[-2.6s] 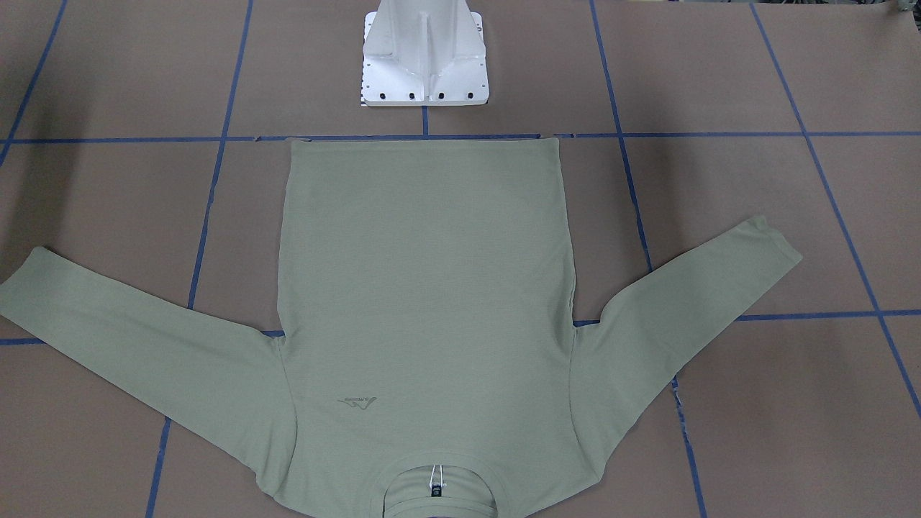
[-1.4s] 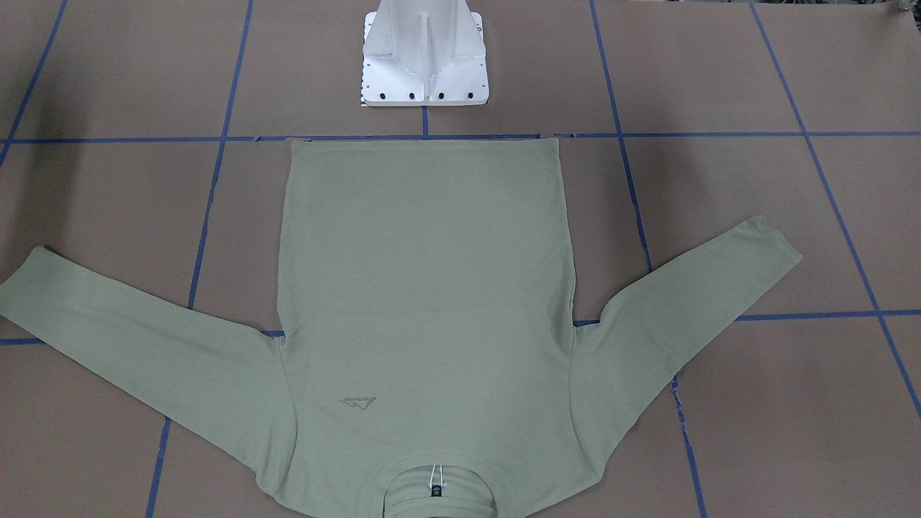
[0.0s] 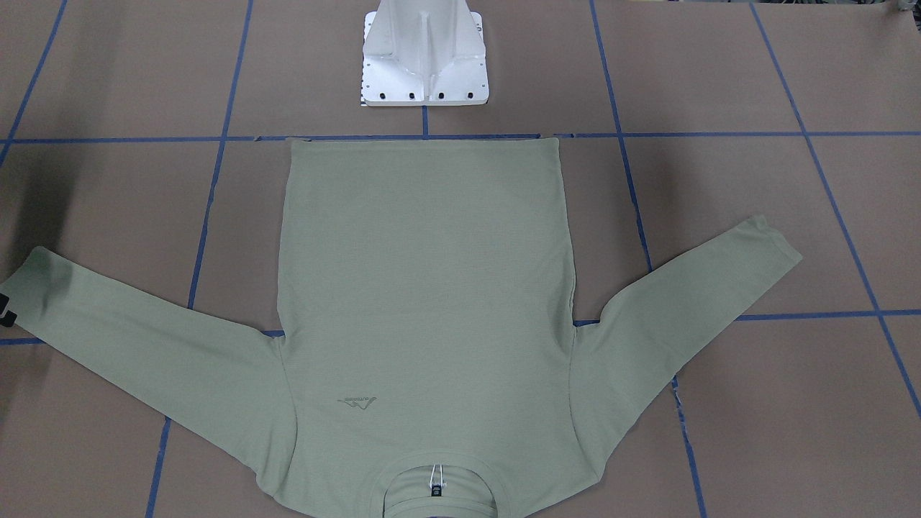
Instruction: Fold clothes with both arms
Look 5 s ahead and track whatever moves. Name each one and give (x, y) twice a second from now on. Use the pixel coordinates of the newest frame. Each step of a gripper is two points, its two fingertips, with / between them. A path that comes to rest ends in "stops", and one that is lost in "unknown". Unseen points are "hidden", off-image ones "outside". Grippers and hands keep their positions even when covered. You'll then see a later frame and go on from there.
green long-sleeved shirt: (417, 335) (417, 335) (417, 335) (418, 335) (419, 335) (422, 335) (435, 337) (442, 337) (449, 337) stops
robot's right gripper: (13, 323)/outside (18, 302)/outside (19, 300)/outside (9, 304)/(8, 305) (19, 302)/(18, 302) (64, 291)/(63, 291) (197, 308)/(195, 307) (325, 351)/(323, 350) (455, 349)/(453, 349) (510, 322)/(508, 322) (533, 329)/(531, 328)

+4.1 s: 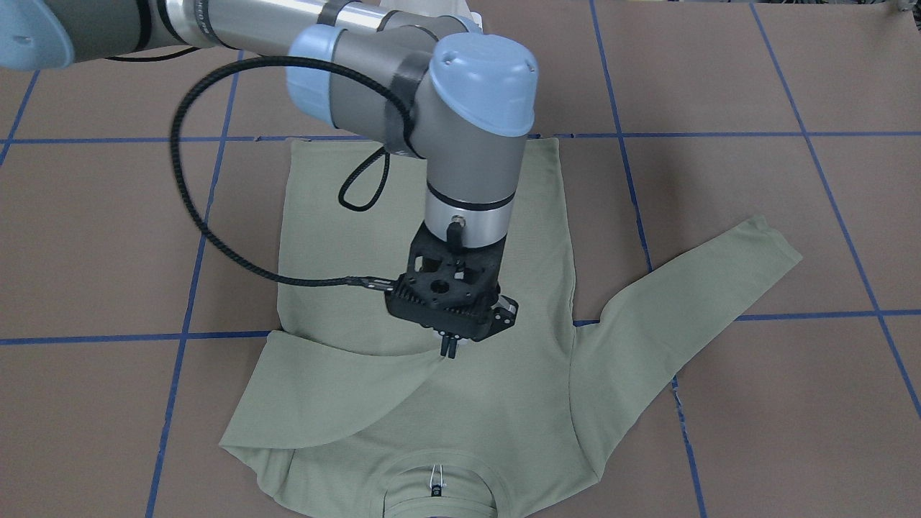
robot's left gripper: outside outside outside outside outside outside/(891, 273) (869, 268)/(823, 258) (823, 260)/(790, 256) (812, 259)/(782, 255) (805, 259)/(777, 255) (793, 259)/(782, 257)
robot's right gripper: (466, 344)/(464, 344) (514, 321)/(512, 321) (536, 330)/(533, 329) (561, 337)/(522, 333) (512, 370)/(443, 364) (319, 386)/(244, 390) (199, 368)/(123, 380) (187, 366)/(111, 378) stops

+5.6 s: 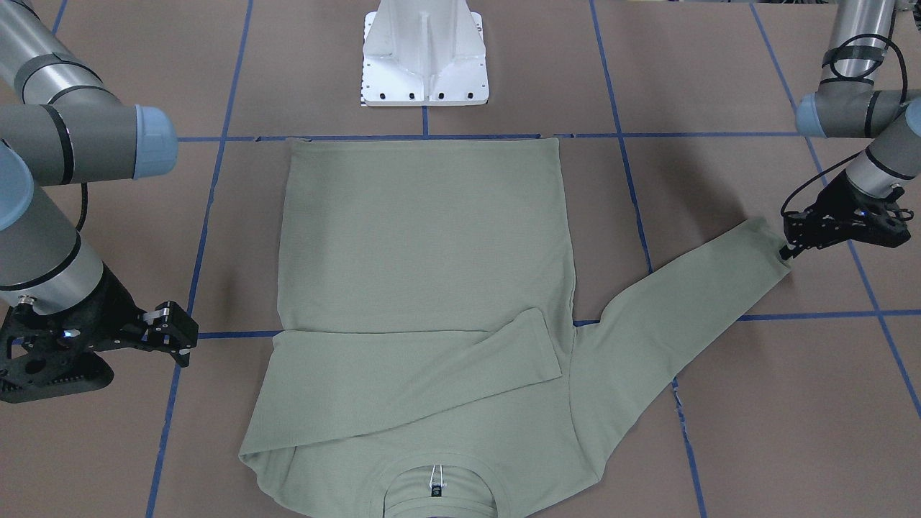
green long-sleeved shirt: (456, 337) (455, 337) (451, 338) (443, 339) (436, 339) (431, 338) stops
robot's left gripper: (783, 258)/(781, 257) (760, 259)/(758, 259) (710, 289)/(707, 288) (625, 326)/(622, 326) (468, 342)/(465, 342) (377, 322)/(374, 322) (347, 312)/(344, 312) (326, 305)/(315, 302) (348, 299)/(297, 288) (421, 311)/(365, 299) (526, 301)/(473, 288)
robot's right gripper: (185, 360)/(109, 373) (167, 352)/(91, 363) (112, 351)/(34, 365) (69, 350)/outside (62, 350)/outside (61, 350)/outside (62, 349)/outside (62, 349)/outside (63, 349)/outside (93, 338)/(18, 351) (191, 276)/(129, 281)

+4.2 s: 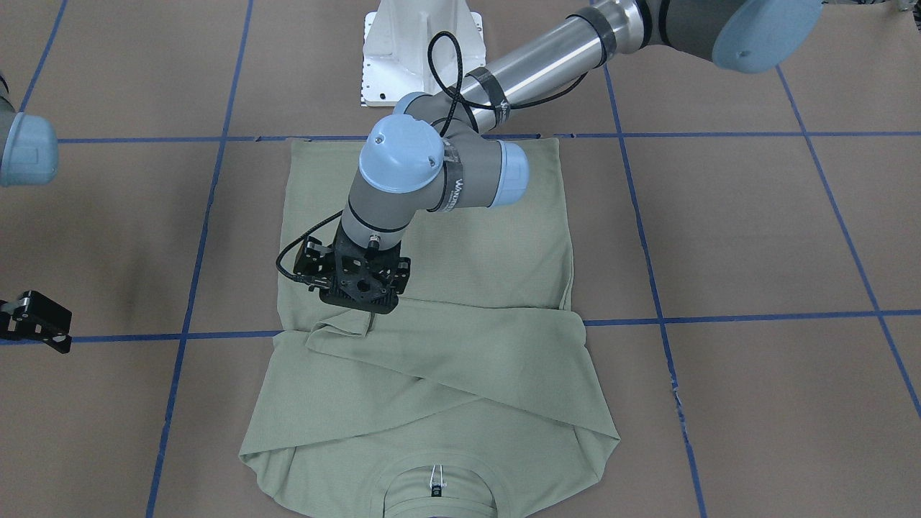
robot's left gripper: (366, 299)/(309, 287) (466, 315)/(411, 302) (561, 275)/(510, 260) (602, 221)/(555, 204) (624, 191)/(580, 175) (597, 172)/(557, 163) (567, 154)/(538, 152) (561, 147)/(533, 146) (563, 145)/(537, 144) (555, 143)/(541, 143) (553, 143)/(541, 142)
robot's right gripper: (66, 347)/outside (131, 321)/(62, 330) (225, 239)/(167, 241) (267, 174)/(218, 175) (279, 161)/(235, 160) (285, 157)/(247, 150) stops

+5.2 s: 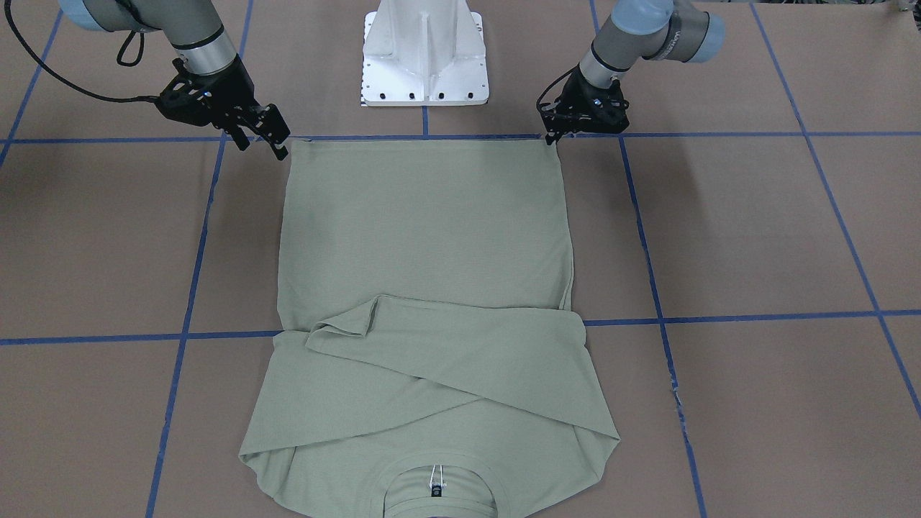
green long-sleeved shirt: (427, 337) (427, 336) (427, 335) (427, 335) (427, 335) (427, 335) (427, 335) (427, 335) (426, 308) (425, 267) (424, 226)
robot's left gripper: (552, 143)/(543, 143) (539, 135)/(538, 134) (534, 125)/(533, 125) (533, 123)/(531, 123) (533, 124)/(532, 124) (534, 124)/(533, 124) (535, 124)/(534, 124) (535, 124)/(534, 124) (535, 119)/(533, 118) (539, 43)/(537, 43) outside
robot's right gripper: (283, 159)/(248, 150) (280, 160)/(247, 150) (288, 156)/(257, 145) (306, 150)/(278, 142) (312, 152)/(285, 145) (308, 152)/(286, 146) (307, 152)/(289, 147) (297, 149)/(296, 149) (298, 129)/(296, 128) (286, 57)/(284, 56) (277, 5)/(275, 5)

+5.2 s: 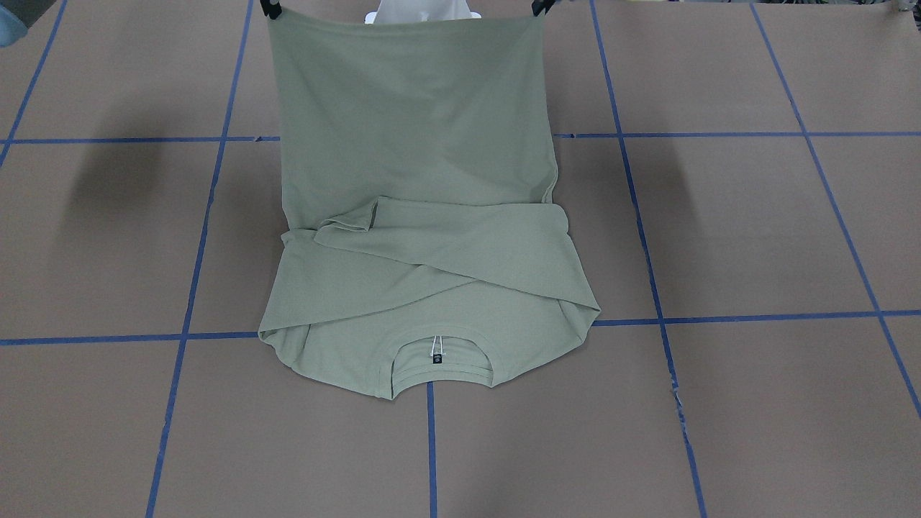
green long-sleeved shirt: (423, 213) (425, 238) (427, 264) (429, 284) stops
robot's left gripper: (534, 21)/(533, 21) (555, 147)/(553, 147) (577, 252)/(576, 252) (581, 320)/(579, 320) (594, 343)/(592, 343) (596, 344)/(593, 344) (609, 319)/(569, 314) (622, 248)/(574, 238) (589, 214)/(545, 207) (573, 218)/(538, 212) (555, 219)/(545, 218)
robot's right gripper: (275, 21)/(273, 20) (260, 124)/(258, 123) (271, 225)/(269, 224) (272, 313)/(270, 313) (266, 361)/(264, 361) (267, 369)/(260, 366) (267, 379)/(224, 367) (263, 379)/(205, 366) stops

